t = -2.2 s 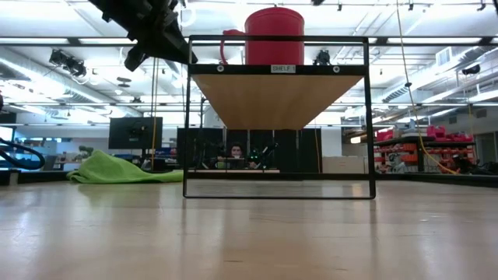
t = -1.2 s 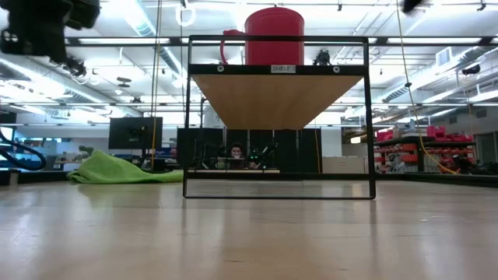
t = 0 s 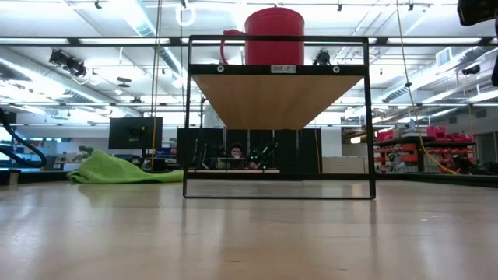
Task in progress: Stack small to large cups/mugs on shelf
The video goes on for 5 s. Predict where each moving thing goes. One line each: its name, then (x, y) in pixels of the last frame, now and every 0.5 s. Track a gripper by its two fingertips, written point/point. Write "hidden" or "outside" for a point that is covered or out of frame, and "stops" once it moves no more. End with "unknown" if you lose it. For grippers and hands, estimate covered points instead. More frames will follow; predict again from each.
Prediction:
light purple ribbed mug: hidden hidden hidden hidden hidden hidden hidden (23, 136) (64, 136) (110, 133) (142, 113)
robot's left gripper: outside outside outside outside outside outside outside (15, 102)/(16, 102) (60, 110)/(61, 110) (97, 106)/(98, 106) (127, 95)/(128, 95)

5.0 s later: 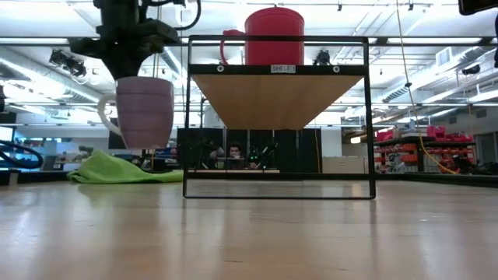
light purple ribbed mug: (142, 113) (171, 84) (202, 75) (232, 67) (241, 67) (250, 68) (257, 66) (263, 66) (265, 66) hidden hidden
robot's left gripper: (127, 95)/(128, 95) (156, 74)/(157, 74) (184, 57)/(184, 57) (214, 64)/(215, 63) (223, 66)/(224, 65) (225, 68)/(226, 68) (226, 77)/(227, 77) (228, 82)/(229, 81) (231, 81)/(232, 81) (238, 83)/(239, 82) (240, 84)/(242, 83)
robot's right gripper: outside (464, 67)/(467, 72) (457, 74)/(460, 79) (411, 88)/(415, 92) (349, 80)/(349, 80) (301, 75)/(301, 75) (275, 78)/(275, 78) (274, 81)/(274, 81) (270, 88)/(270, 88) stops

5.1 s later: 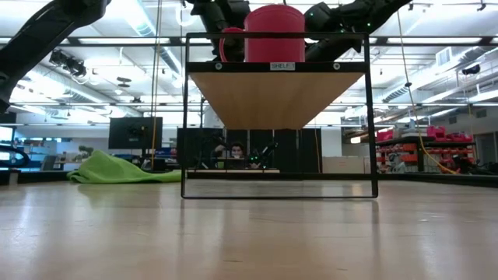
robot's left gripper: (241, 84)/(243, 83) (241, 84)/(246, 80) (237, 81)/(244, 76) (201, 73)/(208, 69) (193, 87)/(197, 85) (205, 91)/(207, 89) (212, 99)/(214, 98) (223, 96)/(224, 94) (232, 91)/(233, 89) (229, 94)/(230, 92) (212, 102)/(213, 101)
robot's right gripper: (272, 90)/(272, 90) (274, 92)/(274, 92) (273, 91)/(274, 93) (274, 92)/(276, 94) (284, 77)/(285, 78) (296, 77)/(297, 78) (290, 85)/(290, 85) (281, 93)/(282, 93) (279, 96)/(280, 96) stops

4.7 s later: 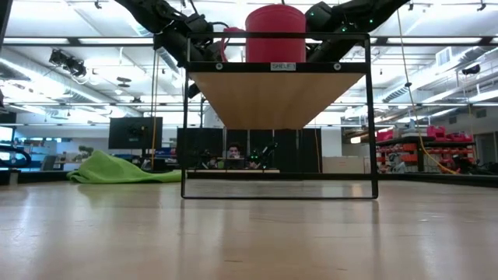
robot's left gripper: (228, 95)/(229, 93) (215, 98)/(216, 95) (227, 94)/(229, 89) (231, 93)/(233, 88) (226, 96)/(229, 92) (223, 96)/(225, 91) (226, 97)/(229, 93) (232, 94)/(234, 89) (230, 95)/(232, 91) (229, 96)/(232, 92) (203, 84)/(206, 81)
robot's right gripper: (281, 98)/(282, 99) (282, 98)/(282, 99) (282, 98)/(282, 99) (282, 98)/(283, 99) (283, 99)/(283, 100) (291, 90)/(291, 91) (290, 91)/(291, 91) (290, 91)/(291, 91) (290, 91)/(291, 91) (291, 91)/(291, 92) (315, 65)/(316, 66)

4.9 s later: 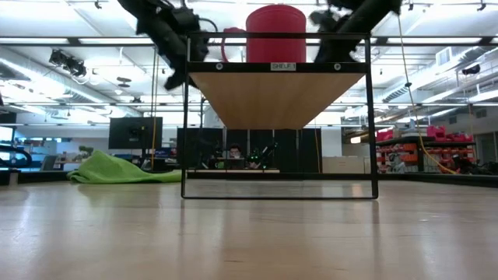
robot's left gripper: (209, 92)/(211, 88) (182, 48)/(185, 44) (156, 5)/outside outside outside outside outside outside outside outside (124, 13)/(119, 4)
robot's right gripper: (309, 75)/(309, 76) (350, 25)/(350, 27) outside outside outside outside outside outside outside outside outside

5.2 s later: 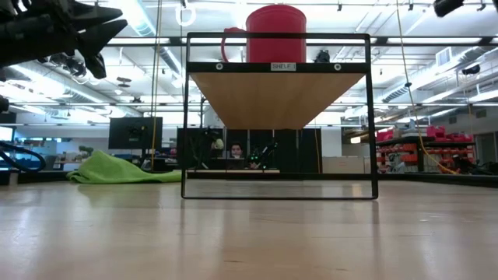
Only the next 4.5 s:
robot's left gripper: (126, 22)/(122, 14) (128, 27)/(124, 19) (132, 49)/(128, 42) (132, 62)/(129, 56) stops
robot's right gripper: outside outside (426, 19)/(424, 20) (414, 50)/(412, 51) stops

